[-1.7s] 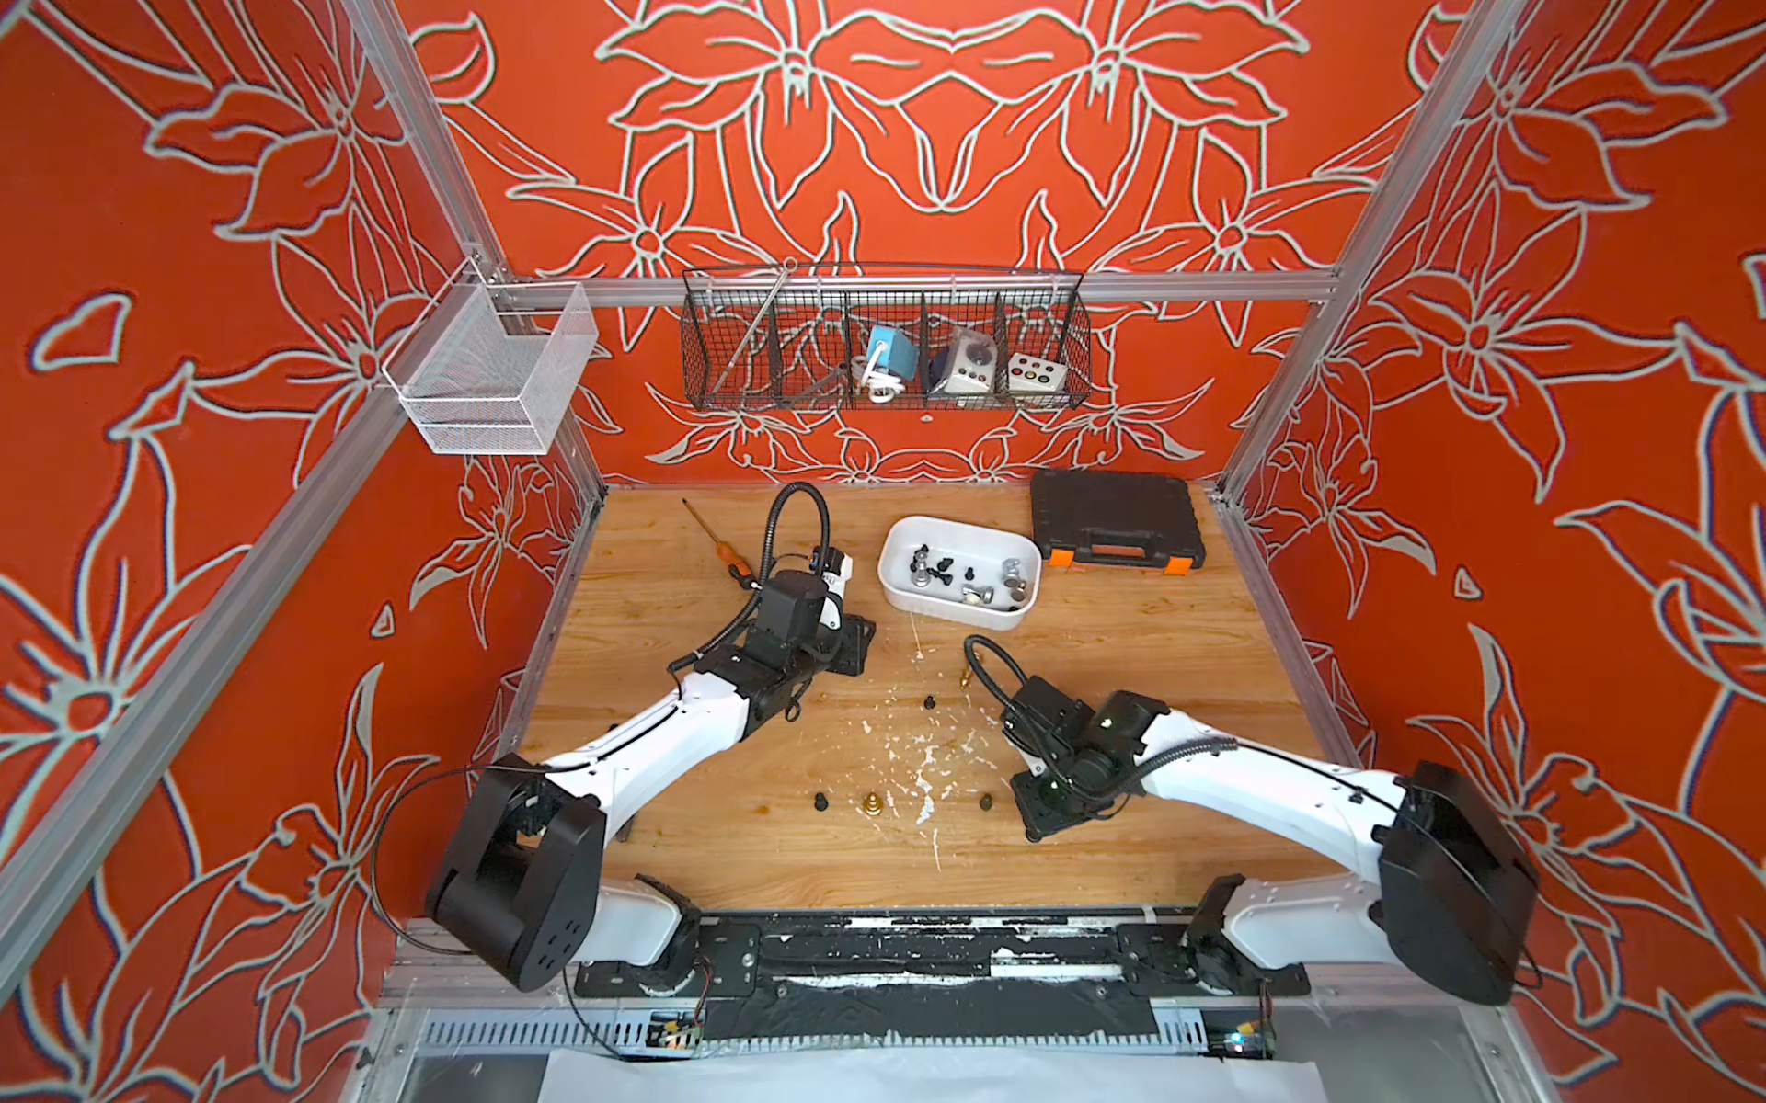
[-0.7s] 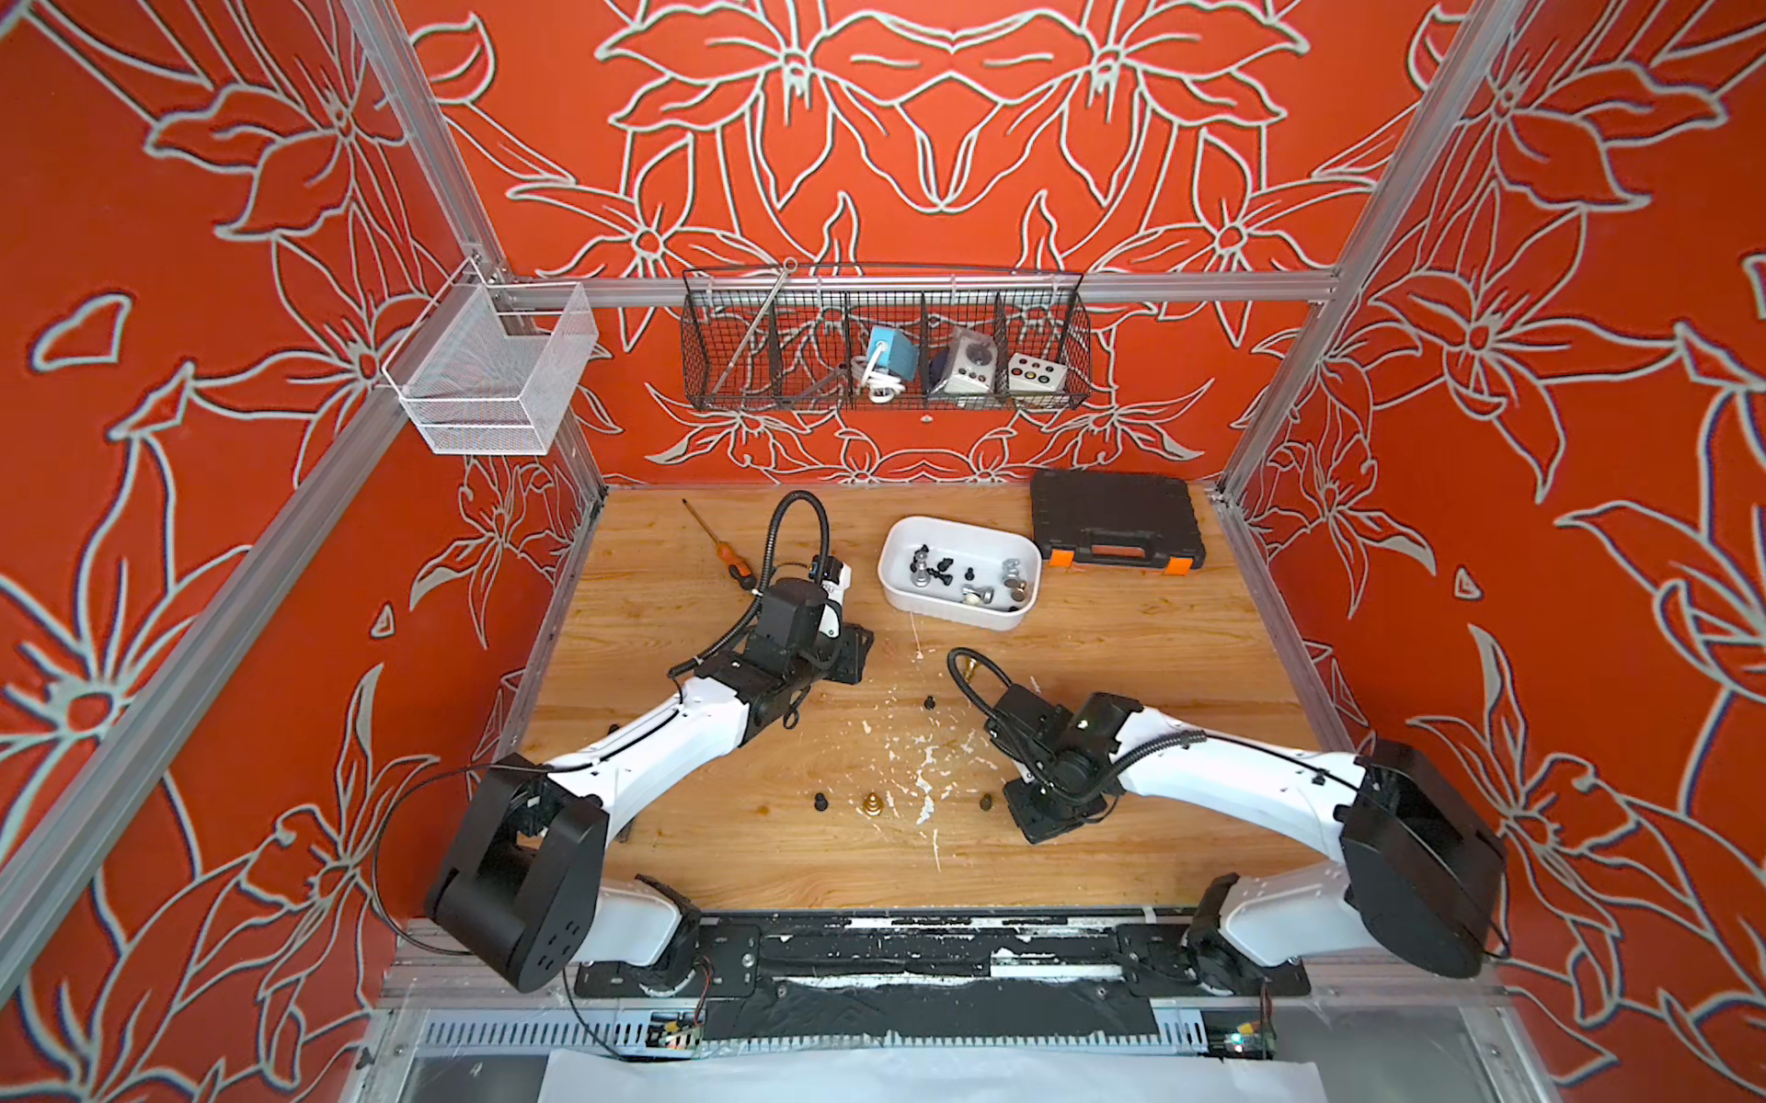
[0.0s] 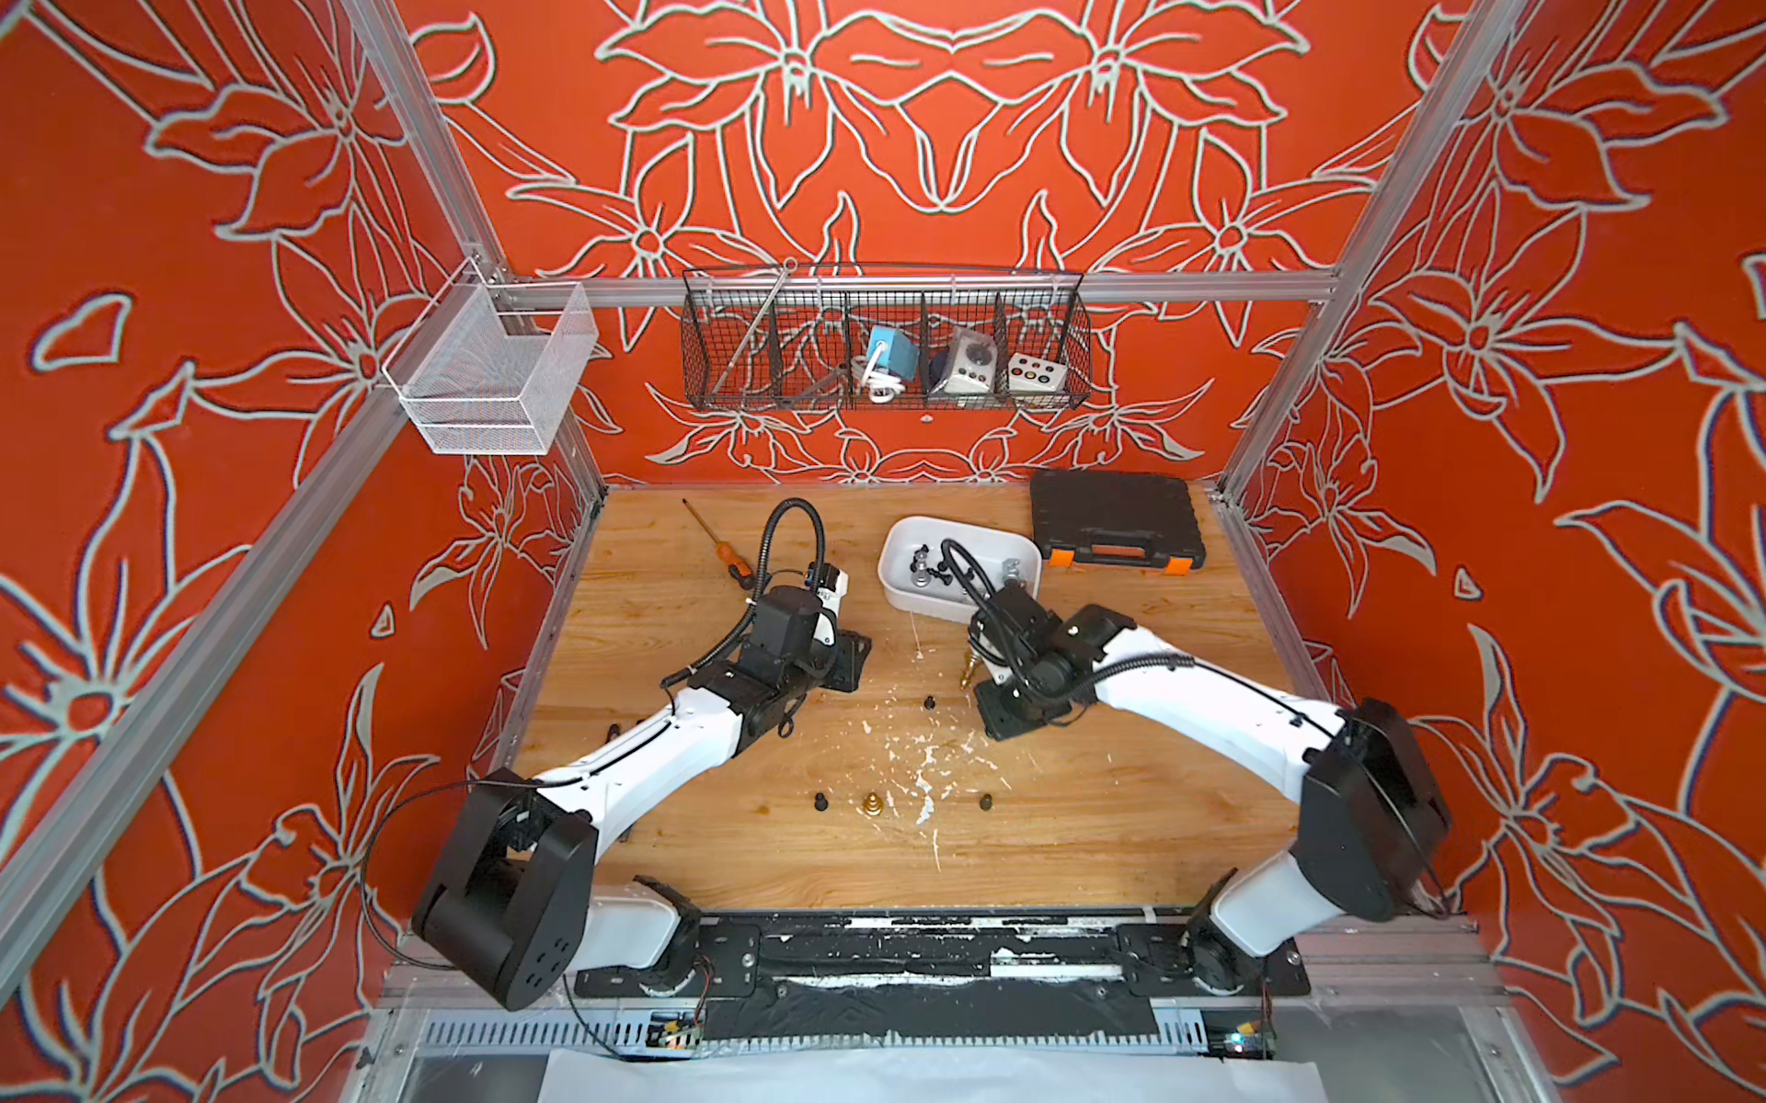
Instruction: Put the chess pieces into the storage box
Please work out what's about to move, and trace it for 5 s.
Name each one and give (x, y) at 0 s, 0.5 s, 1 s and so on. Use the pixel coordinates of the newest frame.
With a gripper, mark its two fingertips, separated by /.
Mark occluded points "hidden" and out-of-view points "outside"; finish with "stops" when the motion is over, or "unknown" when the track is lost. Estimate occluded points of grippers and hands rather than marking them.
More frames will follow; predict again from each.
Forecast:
robot's left gripper: (849, 640)/(870, 644) (851, 645)/(871, 648) (846, 663)/(866, 667) (847, 666)/(867, 670) (844, 671)/(864, 675) (841, 670)/(861, 674) (832, 684)/(853, 687) (812, 713)/(836, 713) (806, 766)/(834, 765) (810, 790)/(837, 787) (808, 796)/(830, 793)
robot's right gripper: (993, 724)/(999, 723) (965, 588)/(970, 587) (985, 558)/(990, 558) (991, 557)/(998, 558) (989, 557)/(1000, 559) (998, 562)/(1011, 563) (1020, 586)/(1035, 588) (1045, 653)/(1068, 655) (1067, 703)/(1092, 704) (1071, 725)/(1096, 727) (1072, 733)/(1097, 737)

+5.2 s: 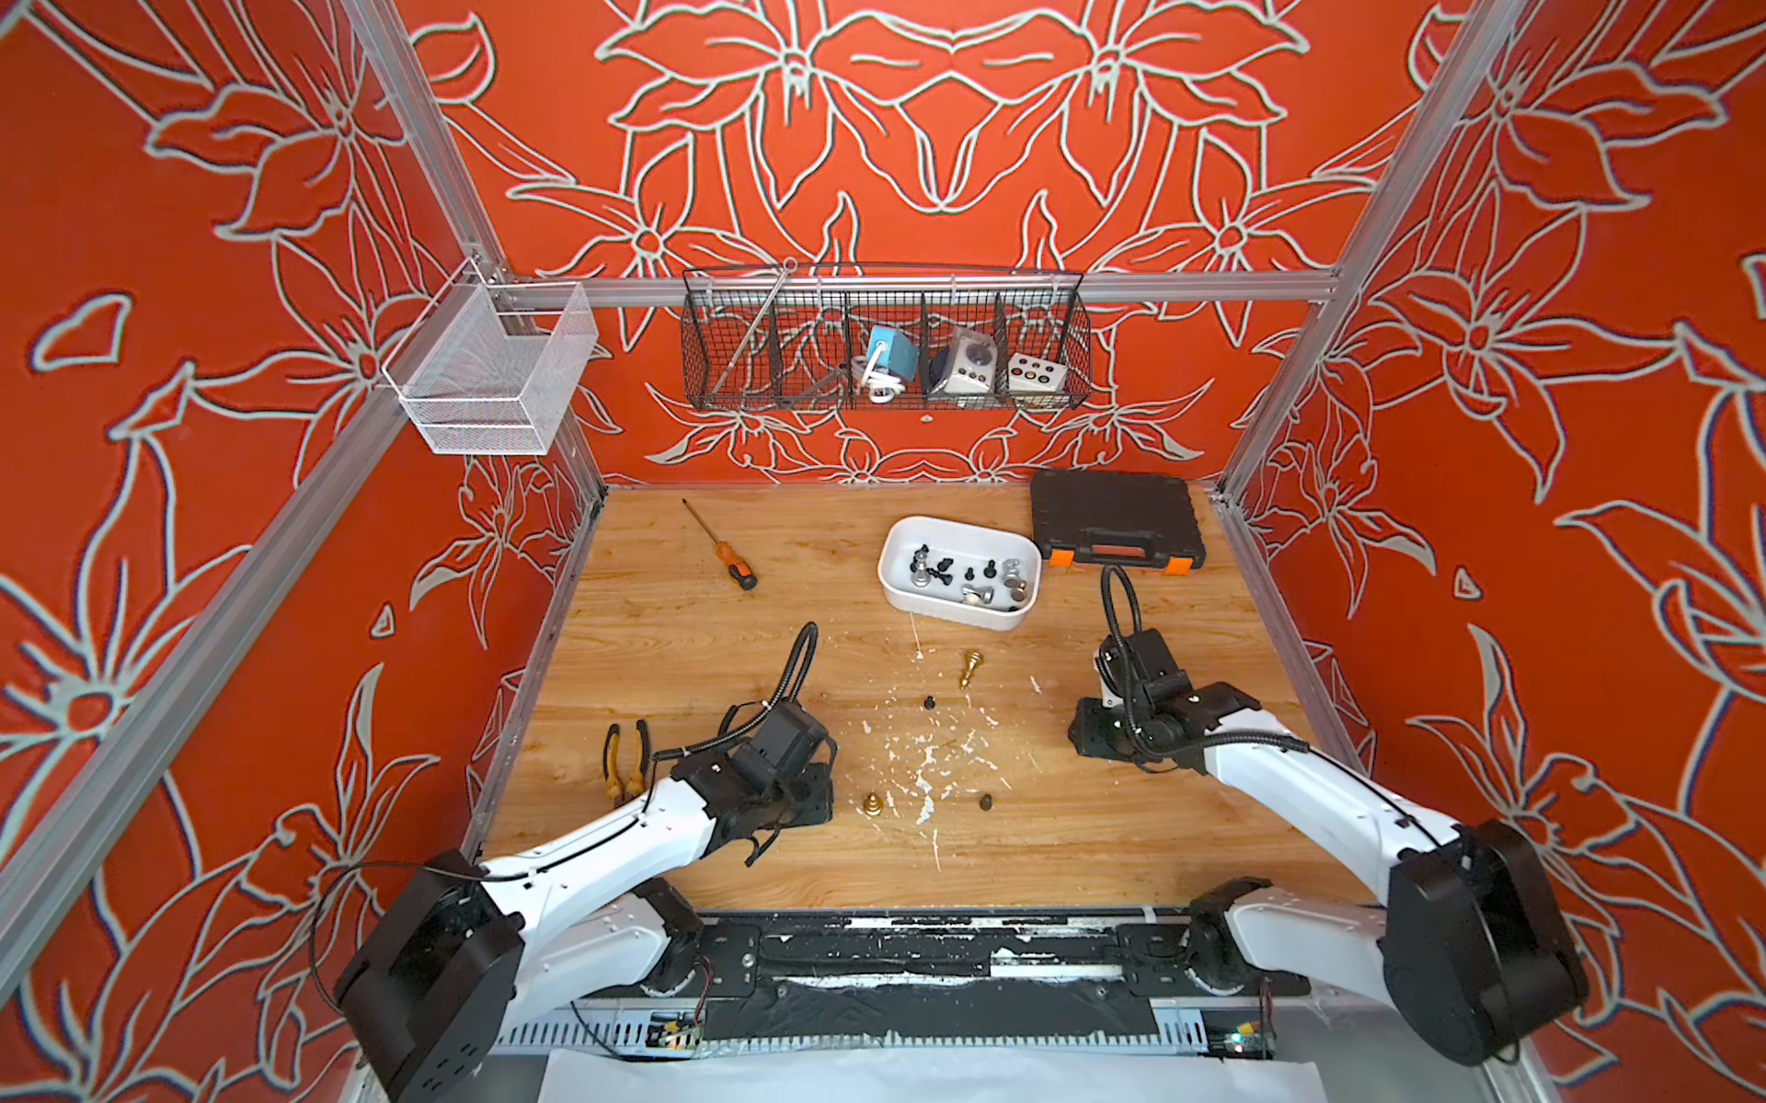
robot's left gripper: (810, 798)/(829, 796) (815, 799)/(824, 798) (823, 785)/(829, 785) (872, 694)/(877, 694) (945, 595)/(950, 595) (982, 543)/(987, 544) (973, 553)/(979, 554) (969, 551)/(978, 551) (966, 545)/(978, 546) stops
robot's right gripper: (1071, 733)/(1097, 737) (1071, 736)/(1097, 740) (1071, 736)/(1096, 740) (1072, 739)/(1097, 744) (1075, 750)/(1099, 756) (1077, 758)/(1102, 765) stops

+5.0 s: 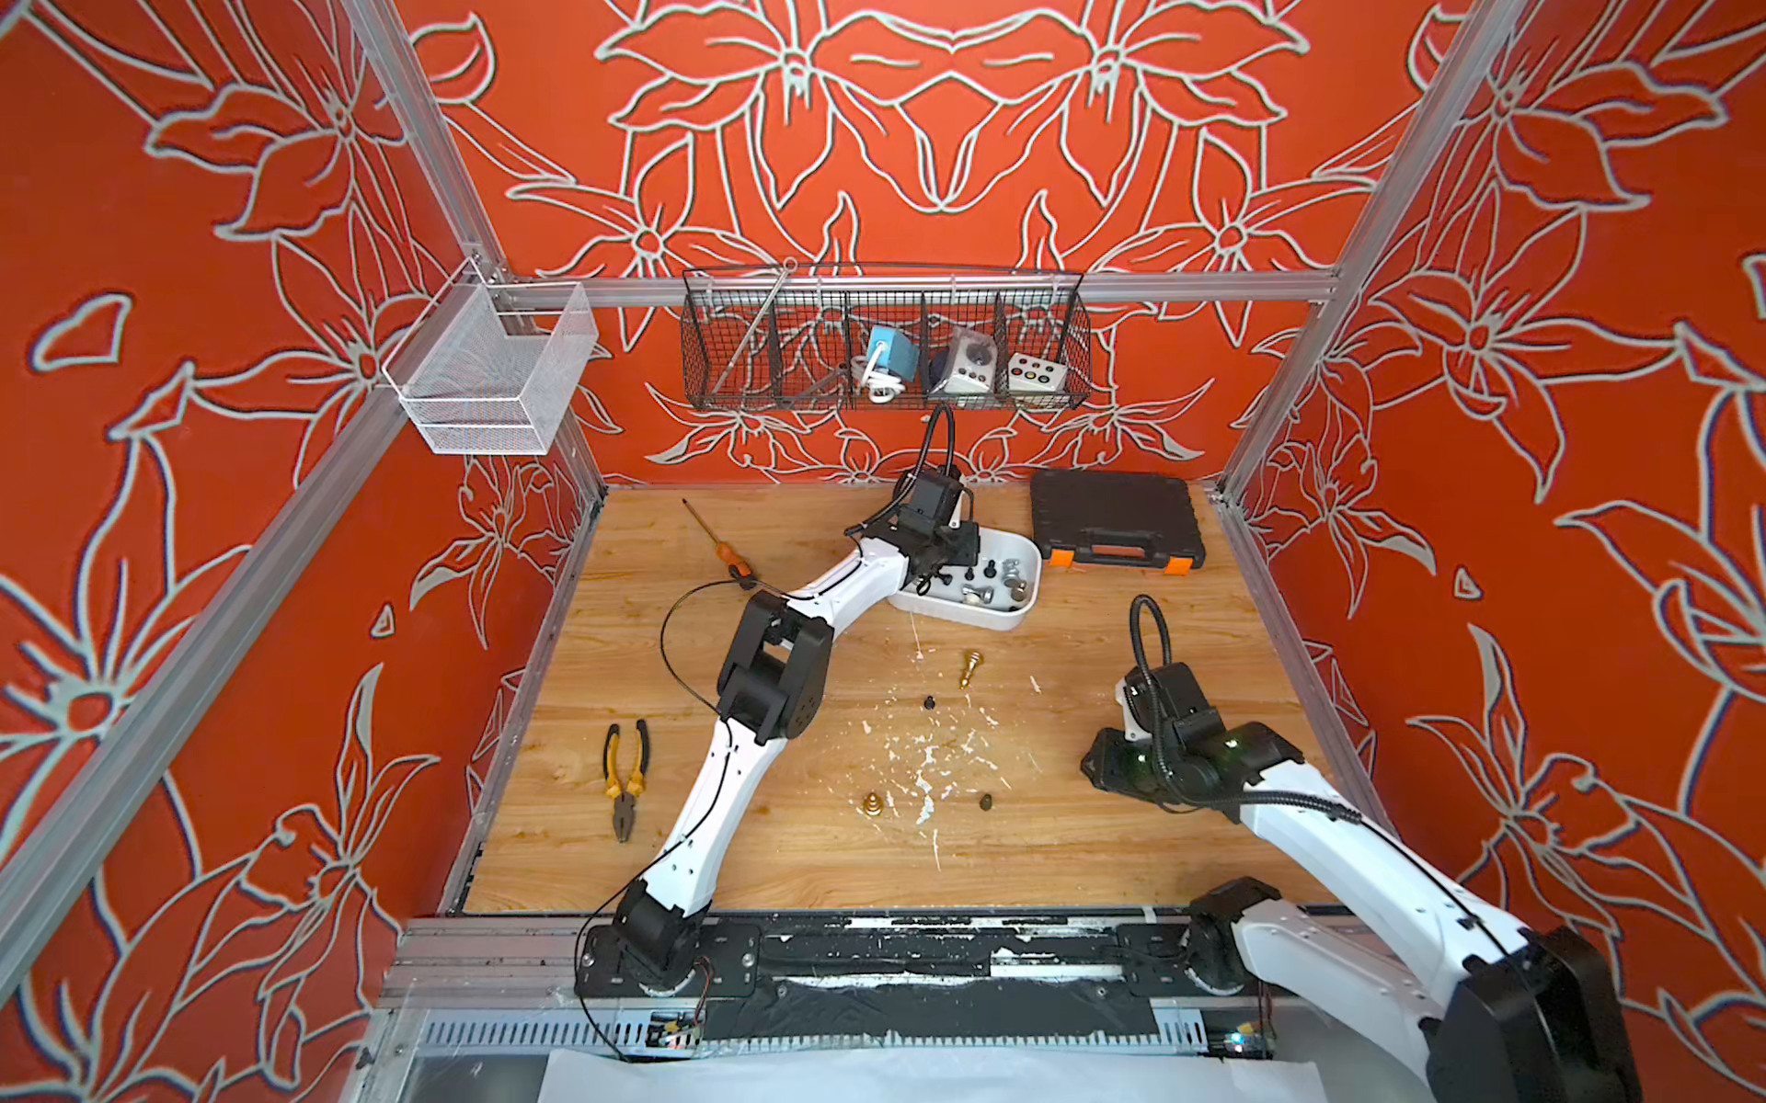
robot's left gripper: (962, 538)/(979, 539) (949, 516)/(968, 518) (910, 557)/(932, 560) (856, 626)/(879, 630) (825, 662)/(848, 664) (820, 673)/(844, 674) stops
robot's right gripper: (1083, 766)/(1108, 773) (1084, 766)/(1109, 772) (1056, 753)/(1080, 756) (1006, 770)/(1030, 767) (978, 793)/(1000, 787) (980, 802)/(990, 798) (977, 791)/(983, 789) (953, 647)/(959, 646) (962, 570)/(968, 569) (971, 581)/(977, 580) (971, 584)/(985, 581)

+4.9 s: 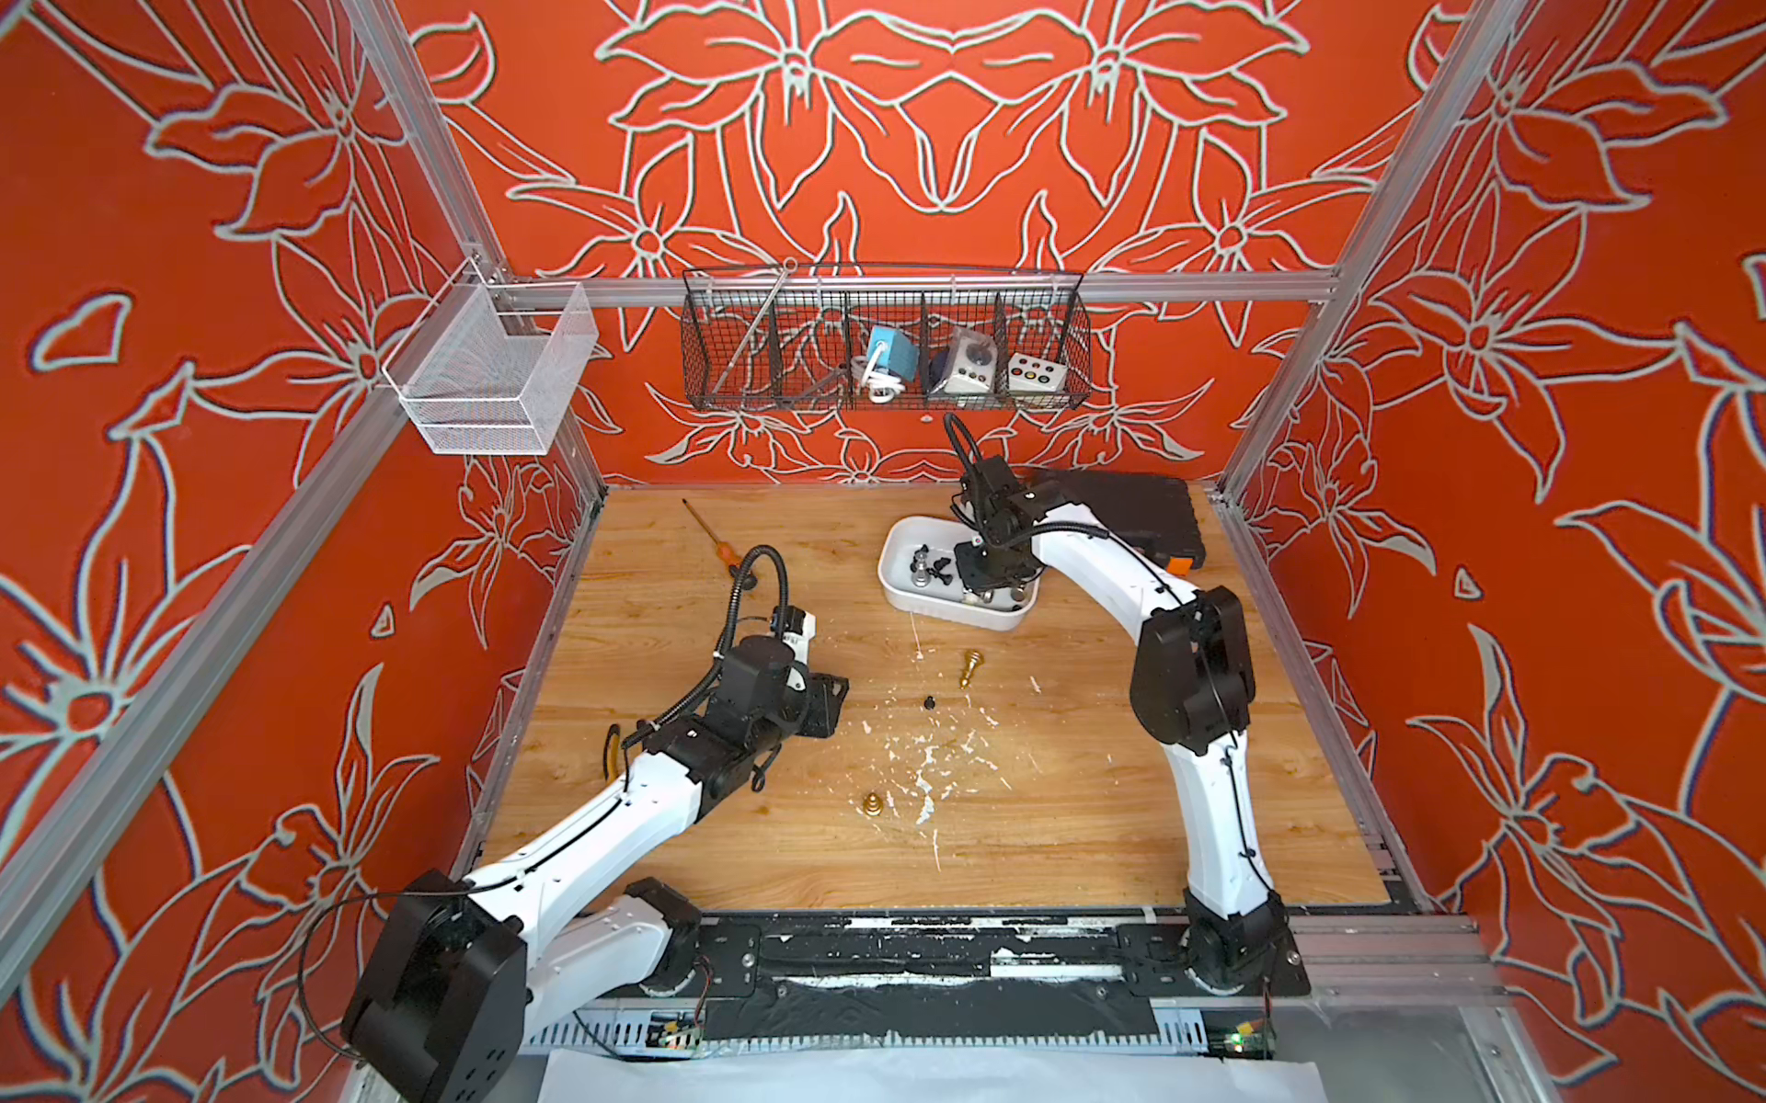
robot's left gripper: (824, 683)/(846, 684) (822, 684)/(845, 685) (817, 698)/(844, 700) (820, 728)/(847, 731) (853, 777)/(879, 785) (862, 799)/(888, 809) (870, 795)/(888, 802) (875, 796)/(885, 800) (892, 768)/(898, 770) (926, 638)/(932, 640) (950, 564)/(956, 567)
robot's right gripper: (971, 582)/(984, 580) (979, 592)/(999, 589) (994, 620)/(1029, 614) (1014, 668)/(1066, 658) (1036, 703)/(1090, 696) (1039, 711)/(1092, 707) stops

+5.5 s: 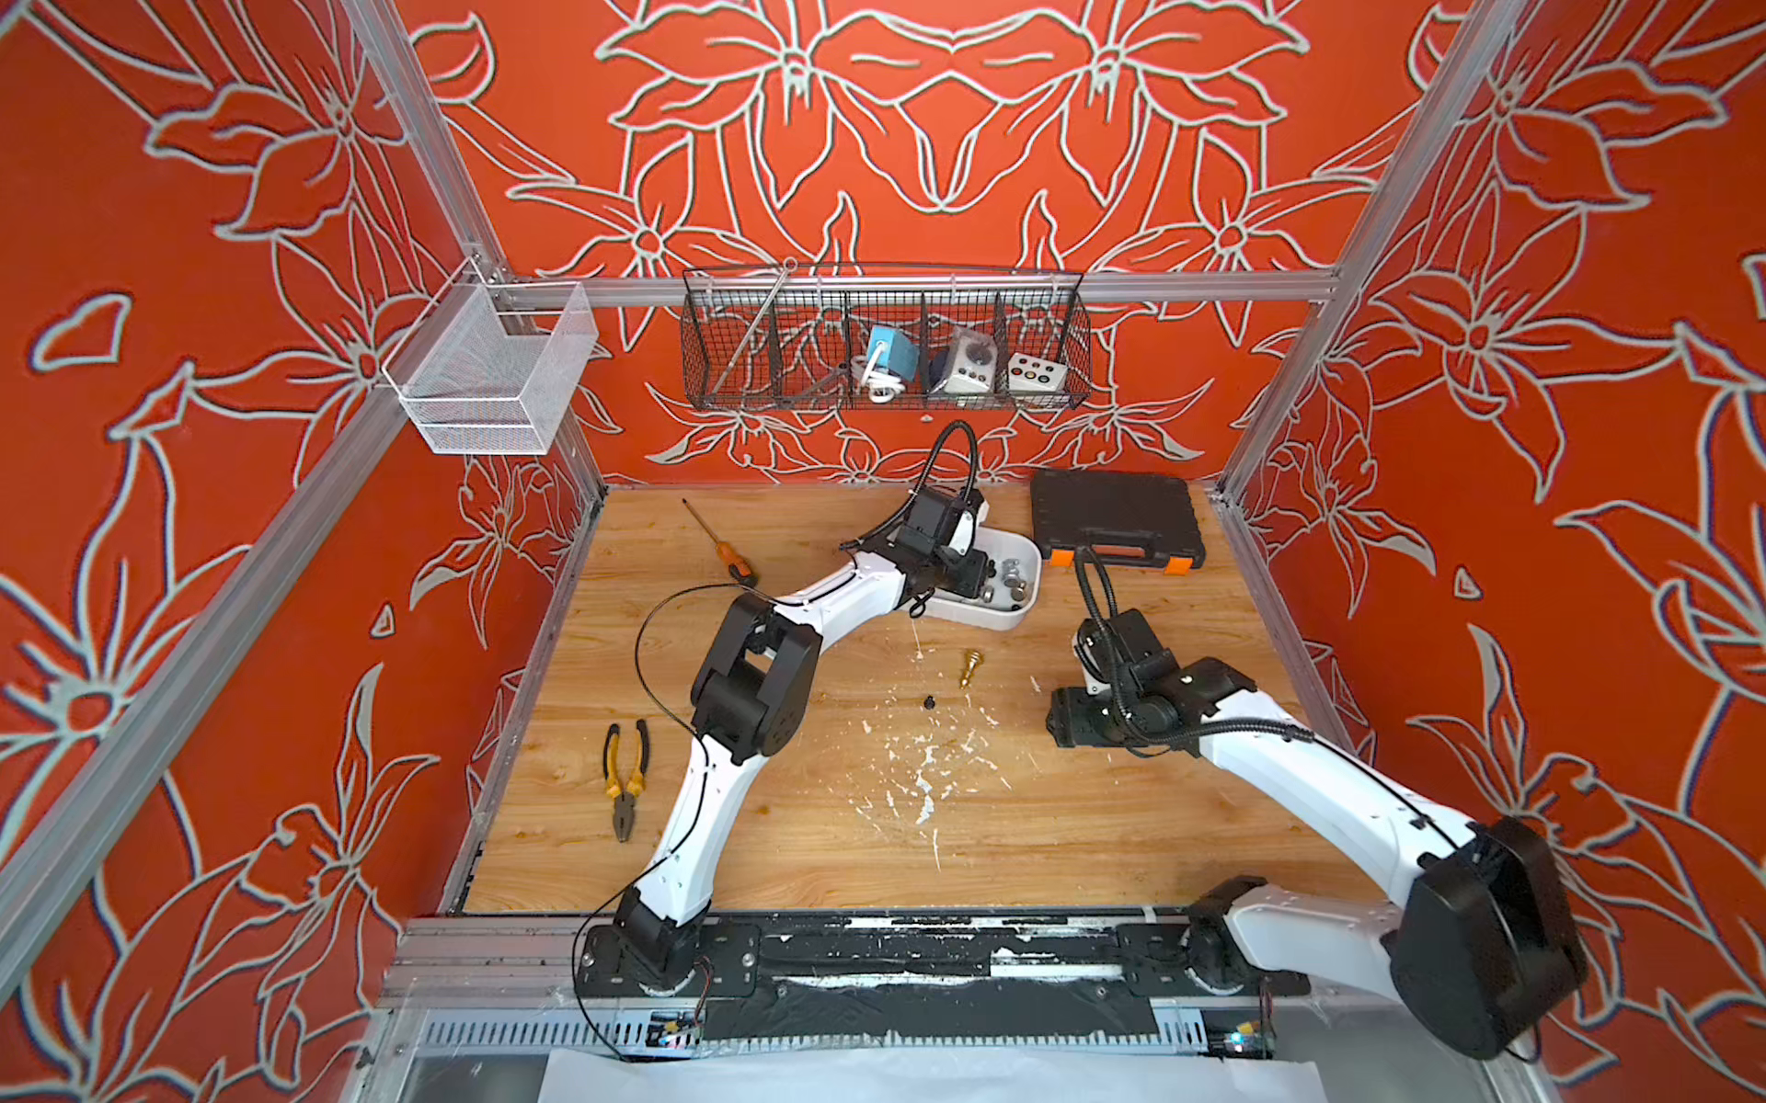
robot's left gripper: (979, 568)/(987, 570) (980, 571)/(997, 575) (981, 568)/(998, 572) (942, 568)/(961, 573) (857, 627)/(877, 629) (796, 682)/(817, 682) stops
robot's right gripper: (1050, 724)/(1095, 724) (1051, 725)/(1095, 727) (1051, 725)/(1095, 727) (1041, 713)/(1080, 712) (972, 687)/(1005, 681) (924, 701)/(949, 694) (922, 701)/(938, 696) (923, 700)/(927, 699) (918, 673)/(921, 672) (969, 553)/(973, 553) (985, 556)/(988, 556)

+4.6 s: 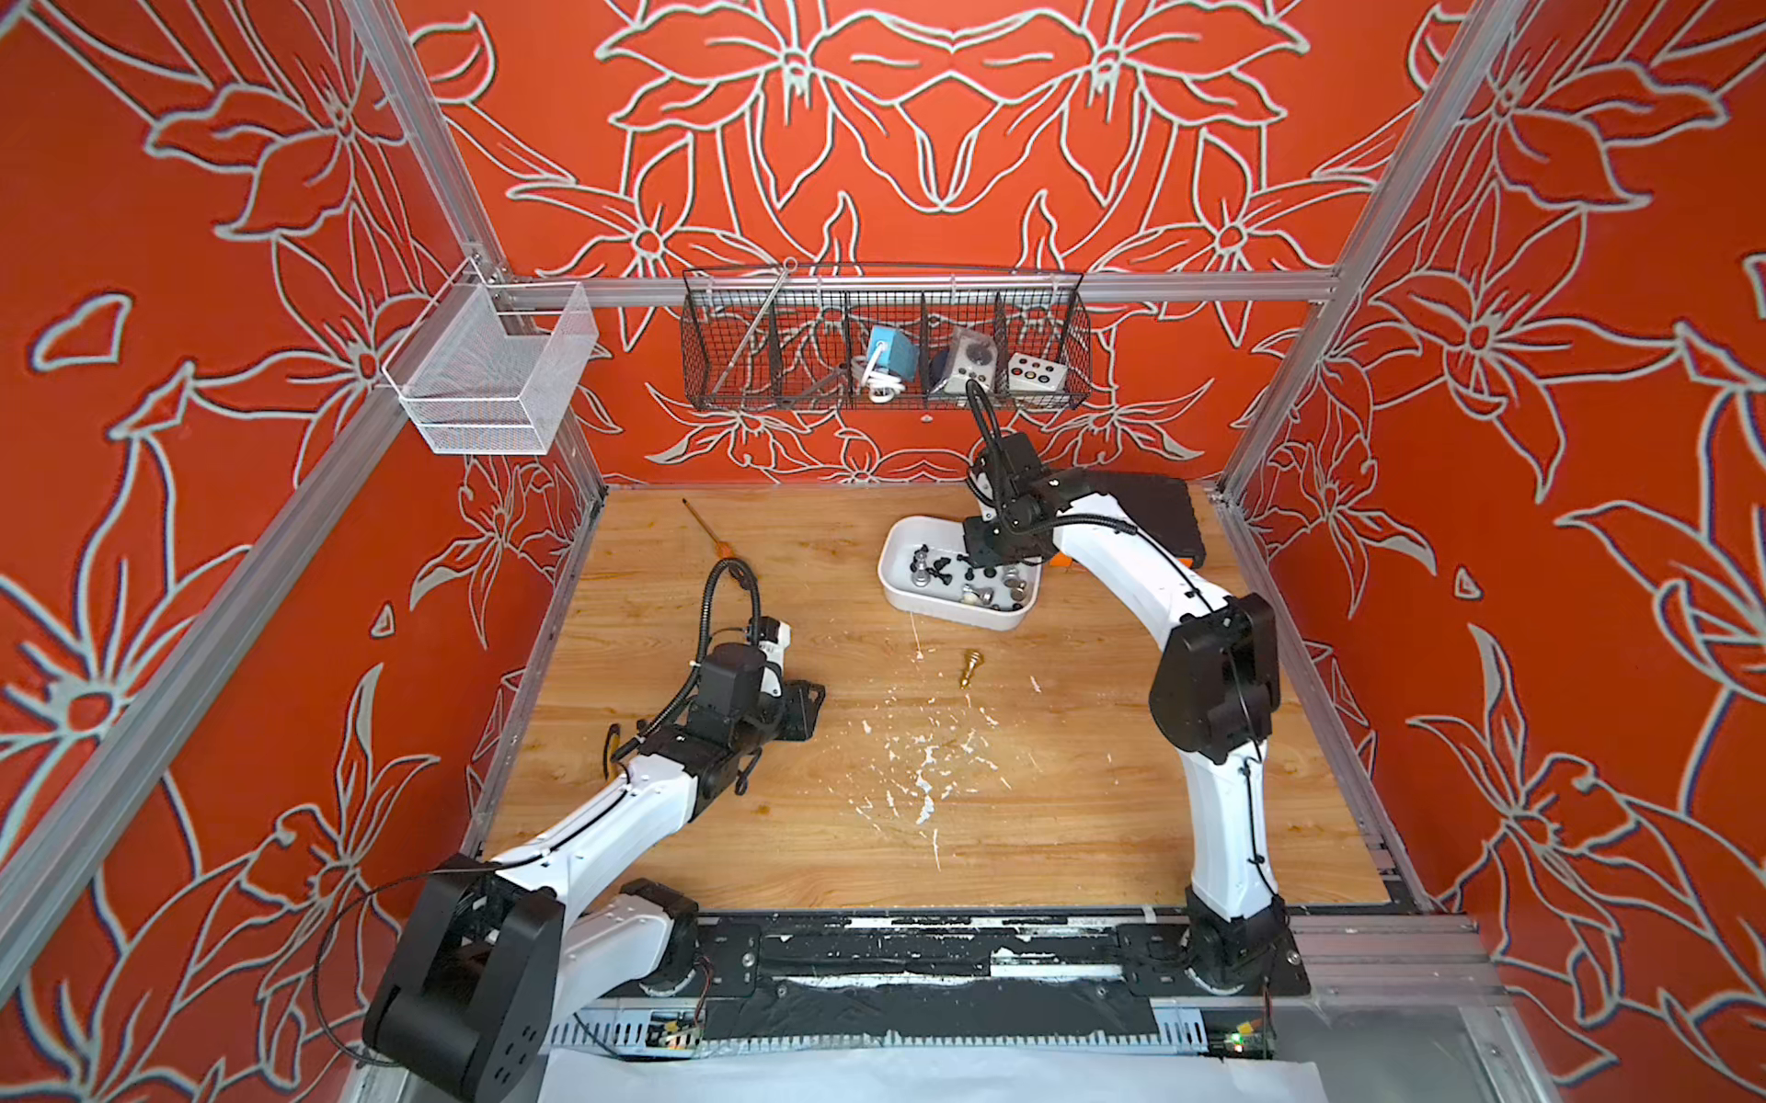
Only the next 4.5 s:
robot's left gripper: (804, 692)/(823, 692) (806, 692)/(825, 692) (806, 693)/(825, 693) (806, 694)/(826, 694) (807, 695)/(826, 694) (808, 696)/(828, 696) (838, 689)/(859, 691) (897, 686)/(919, 694) (956, 668)/(977, 679) (969, 664)/(988, 675)
robot's right gripper: (974, 555)/(977, 554) (985, 552)/(989, 552) (987, 548)/(995, 547) (985, 551)/(996, 551) (992, 553)/(1003, 552) (1003, 563)/(1013, 562) (1021, 590)/(1031, 590) (1049, 619)/(1059, 620) (1070, 620)/(1082, 621) (1077, 623)/(1088, 624)

